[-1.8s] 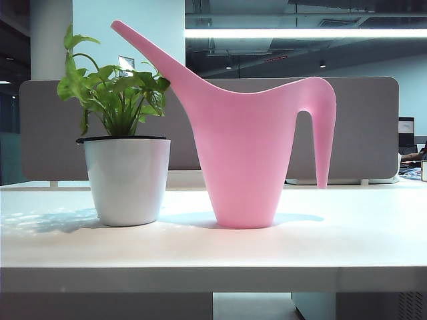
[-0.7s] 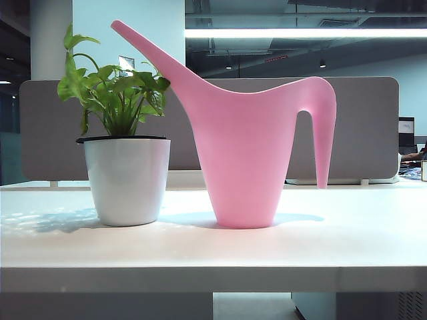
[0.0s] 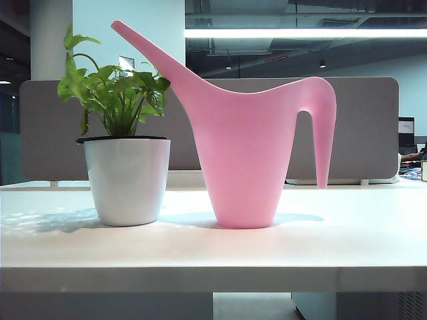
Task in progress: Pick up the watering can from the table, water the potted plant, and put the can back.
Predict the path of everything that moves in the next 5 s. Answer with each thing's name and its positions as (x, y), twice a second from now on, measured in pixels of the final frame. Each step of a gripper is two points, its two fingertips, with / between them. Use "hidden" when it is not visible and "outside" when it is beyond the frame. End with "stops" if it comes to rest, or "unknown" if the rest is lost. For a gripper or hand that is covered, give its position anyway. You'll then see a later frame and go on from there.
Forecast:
robot's right gripper: outside outside outside outside outside outside (379, 83)/(380, 83) (358, 127)/(369, 127) (307, 141)/(336, 143) (291, 126)/(318, 128) (306, 129)/(333, 128)

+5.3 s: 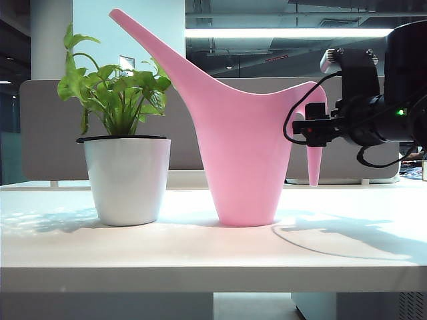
pink watering can: (237, 133) (235, 132) (233, 129) (233, 129) (233, 129) (233, 129) (233, 129) (236, 123) (263, 72) (272, 56) (283, 53)
robot's right gripper: (302, 129)/(327, 128) (294, 117)/(318, 116) (293, 120)/(311, 120) (294, 127)/(316, 126) (311, 113)/(327, 116) (299, 128)/(318, 132) (284, 131)/(303, 135) (280, 129)/(287, 130) (316, 53)/(326, 52) outside (309, 2)/outside

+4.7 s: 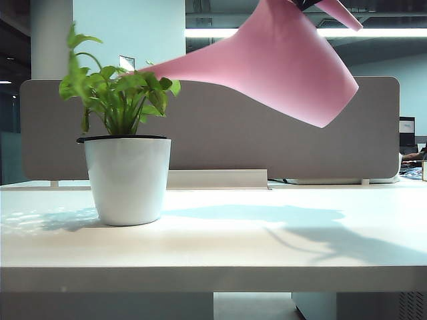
pink watering can: (280, 55) (285, 52) (285, 51) (272, 44) (248, 50) (244, 89) (247, 125) (247, 138) (254, 139) (253, 139) (249, 139)
robot's right gripper: (304, 5)/outside outside outside outside (294, 31)/(308, 27) (316, 83)/(331, 82) (306, 109)/(320, 109) (311, 126)/(324, 125) (318, 126)/(332, 125) (302, 127)/(347, 124) (314, 115)/(363, 112)

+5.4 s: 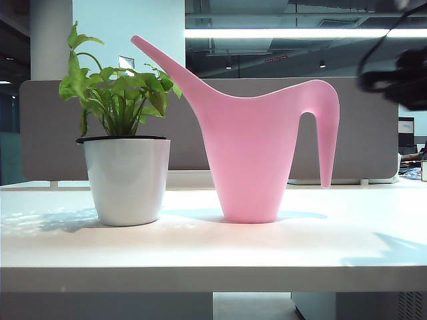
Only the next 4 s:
robot's right gripper: (385, 94)/(388, 93) outside outside outside outside stops

